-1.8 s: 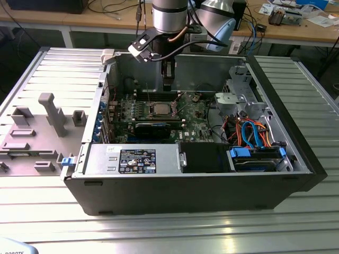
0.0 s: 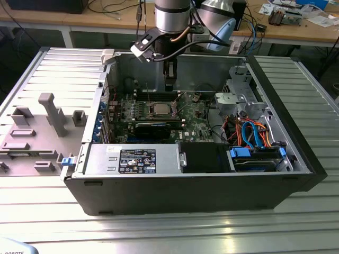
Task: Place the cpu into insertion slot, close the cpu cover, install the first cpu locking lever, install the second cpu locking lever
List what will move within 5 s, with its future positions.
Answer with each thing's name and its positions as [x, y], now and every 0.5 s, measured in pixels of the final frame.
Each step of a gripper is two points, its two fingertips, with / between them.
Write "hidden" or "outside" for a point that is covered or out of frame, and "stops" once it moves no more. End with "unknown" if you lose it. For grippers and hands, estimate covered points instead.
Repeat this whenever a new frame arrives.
gripper: [169, 91]/[169, 91] [171, 91]/[171, 91] [173, 91]/[173, 91] [176, 91]/[176, 91] [177, 91]/[177, 91] [177, 91]/[177, 91] [178, 91]/[178, 91] [179, 91]/[179, 91] stops

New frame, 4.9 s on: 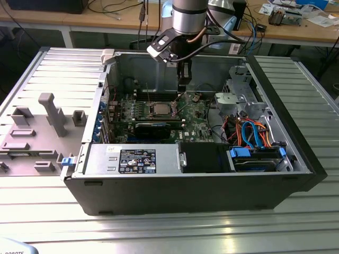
gripper: [181, 91]/[181, 91] [183, 91]/[183, 91] [185, 92]/[185, 91] [186, 92]/[186, 91] [187, 92]/[187, 91] [189, 92]/[189, 91] [191, 92]/[191, 91] stops

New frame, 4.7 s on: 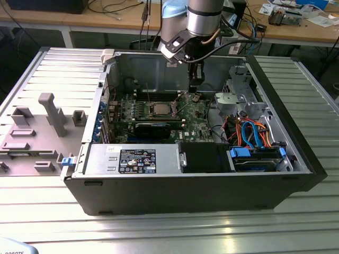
gripper: [192, 92]/[192, 92] [193, 95]/[193, 95] [194, 97]/[194, 97] [193, 100]/[193, 100] [192, 100]/[192, 100] [192, 100]/[192, 100] [192, 100]/[192, 100] [191, 100]/[191, 100] [190, 99]/[190, 99] [187, 99]/[187, 99] [187, 99]/[186, 99]

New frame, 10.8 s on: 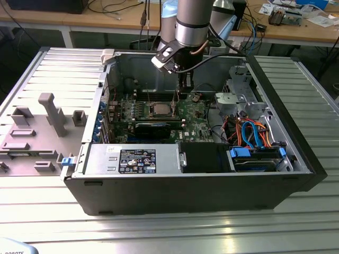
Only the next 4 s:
metal CPU socket cover: [175, 102] [175, 102] [175, 102] [175, 102] [173, 102] [165, 107] [162, 108] stops

